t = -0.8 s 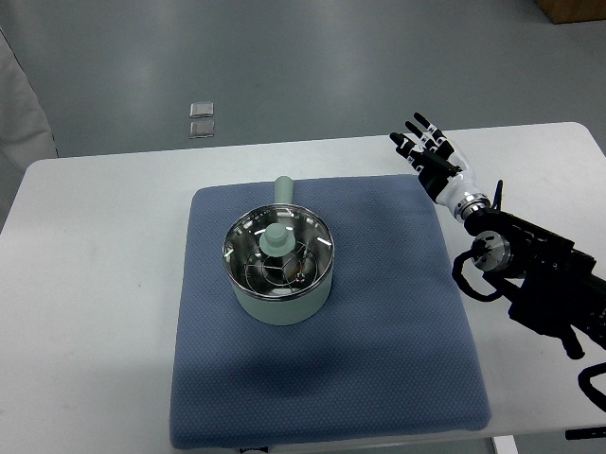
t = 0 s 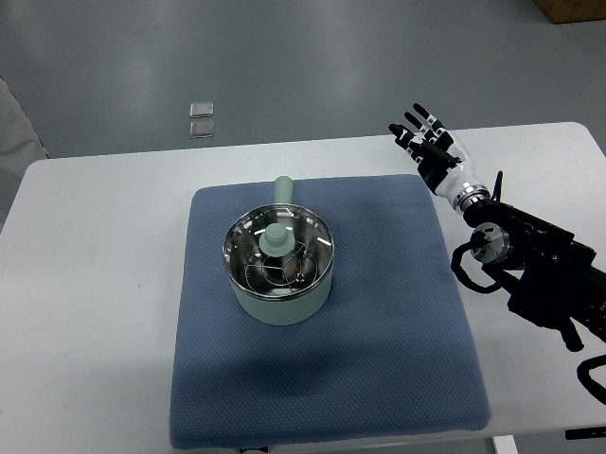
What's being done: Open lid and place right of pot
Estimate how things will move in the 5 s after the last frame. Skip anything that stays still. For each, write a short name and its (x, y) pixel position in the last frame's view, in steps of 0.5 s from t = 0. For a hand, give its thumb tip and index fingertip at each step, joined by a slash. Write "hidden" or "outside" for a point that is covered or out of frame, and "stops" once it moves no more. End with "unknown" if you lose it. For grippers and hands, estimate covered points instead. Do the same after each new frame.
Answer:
white and black robot hand: (391, 127)/(406, 114) (360, 109)/(373, 69) (327, 106)/(324, 44) (296, 164)/(230, 103) (302, 198)/(229, 160) (307, 232)/(227, 217) (315, 238)/(237, 222) (314, 237)/(247, 222) (314, 243)/(252, 233) (312, 246)/(253, 237) (308, 244)/(251, 236)

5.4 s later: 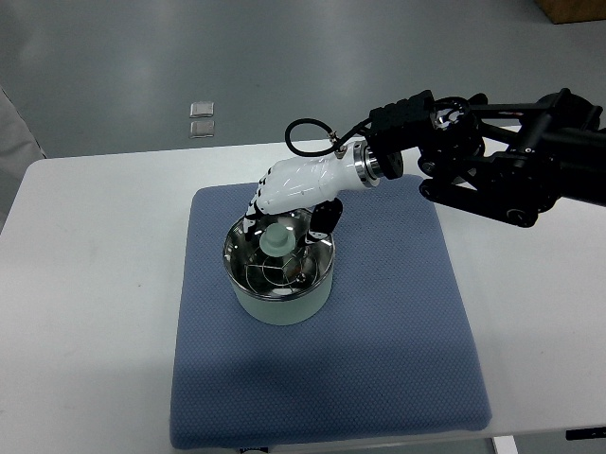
glass lid with green knob: (278, 251) (279, 251) (280, 251) (279, 252) (276, 247) (309, 204) (399, 201) (389, 239) (382, 262) stops
white and black robot hand: (307, 242)/(248, 236) (296, 241)/(261, 241) (292, 240)/(261, 242) (289, 240)/(262, 243) (286, 235)/(259, 237) (320, 191)/(292, 193) (411, 190)/(386, 186) (400, 230)/(376, 225) (396, 258)/(360, 244) (399, 255)/(341, 216) (380, 182)/(360, 123)

